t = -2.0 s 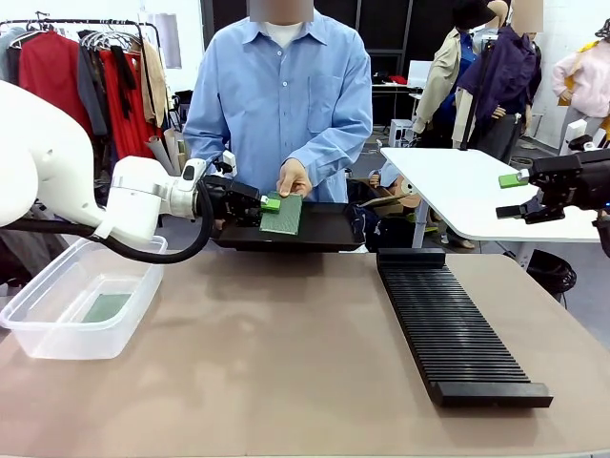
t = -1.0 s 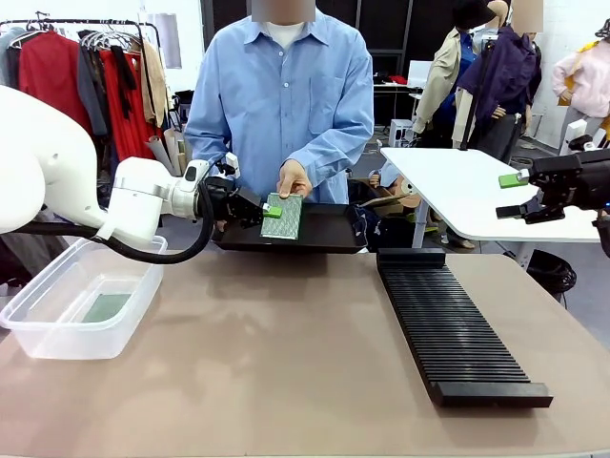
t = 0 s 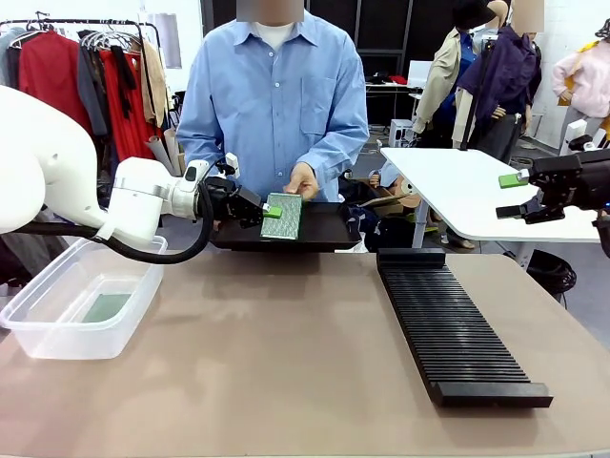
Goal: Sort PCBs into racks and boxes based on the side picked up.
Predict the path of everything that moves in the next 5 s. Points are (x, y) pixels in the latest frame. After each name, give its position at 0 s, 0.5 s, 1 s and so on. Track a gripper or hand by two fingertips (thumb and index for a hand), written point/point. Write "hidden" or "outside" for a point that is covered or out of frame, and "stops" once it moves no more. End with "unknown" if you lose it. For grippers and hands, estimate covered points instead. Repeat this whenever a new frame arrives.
green circuit board: (282, 216) (282, 216) (282, 216) (282, 216) (280, 217) (260, 215) (217, 205) (182, 198) (145, 221) (127, 236) (111, 248)
hand on the right: (290, 192)/(285, 191) (354, 209)/(362, 227) (353, 213)/(343, 227) (352, 212)/(342, 225) (354, 214)/(344, 227) (361, 216)/(351, 229) (367, 219)/(356, 231) (369, 220)/(358, 232) (369, 222)/(357, 234) stops
robot's left gripper: (281, 220)/(281, 220) (281, 220)/(281, 220) (281, 220)/(281, 220) (281, 220)/(281, 220) (280, 220)/(280, 221) (260, 219)/(260, 220) (217, 206)/(217, 207) (186, 195)/(186, 196) (149, 221)/(148, 222) (134, 237)/(133, 237) (113, 241)/(112, 241)

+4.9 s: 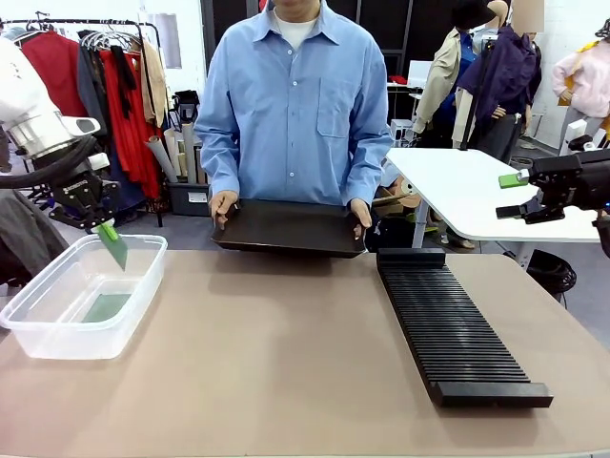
green circuit board: (112, 247) (107, 253) (101, 259) (99, 266) (111, 276) (115, 281) (116, 286) (114, 299) stops
robot's left gripper: (116, 240)/(115, 241) (104, 244)/(103, 245) (92, 250)/(91, 250) (100, 261)/(99, 261) (111, 270)/(110, 271) (115, 278)/(114, 278) (117, 283)/(114, 285) (121, 266)/(103, 277) (122, 246)/(88, 263) stops

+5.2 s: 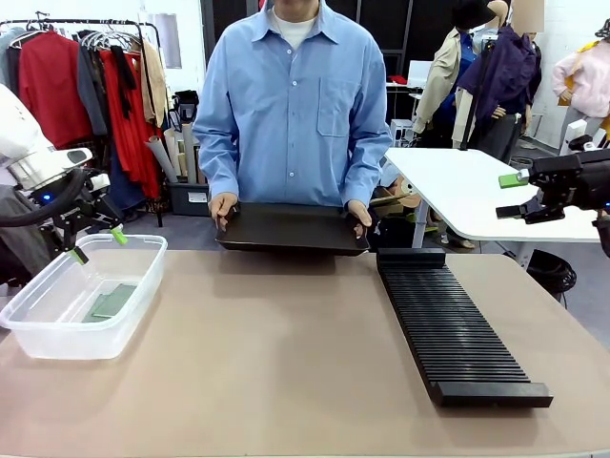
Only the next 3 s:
robot's left gripper: (123, 244)/(87, 260) (123, 244)/(87, 260) (119, 215)/(87, 236) (127, 188)/(108, 215) (131, 185)/(121, 210) (122, 183)/(114, 207) (122, 184)/(114, 208)

